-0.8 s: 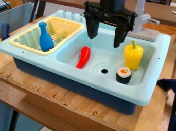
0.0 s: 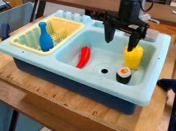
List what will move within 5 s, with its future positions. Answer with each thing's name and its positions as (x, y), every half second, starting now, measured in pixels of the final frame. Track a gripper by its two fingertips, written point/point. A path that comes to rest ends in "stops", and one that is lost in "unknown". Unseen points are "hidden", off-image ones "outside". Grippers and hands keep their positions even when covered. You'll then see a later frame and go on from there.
yellow bell pepper: (133, 56) (133, 56) (133, 56) (133, 57) (133, 57) (113, 47) (102, 44) (103, 50) (103, 52) (105, 53) (105, 53)
black robot gripper: (108, 42)/(129, 51) (111, 45)/(133, 52) (116, 46)/(135, 52) (124, 47)/(135, 51) (130, 49)/(135, 50) (110, 39)/(115, 40) (98, 36)/(103, 37) (99, 41)/(104, 42) (99, 43)/(106, 44) (98, 43)/(111, 45) (93, 40)/(113, 44)

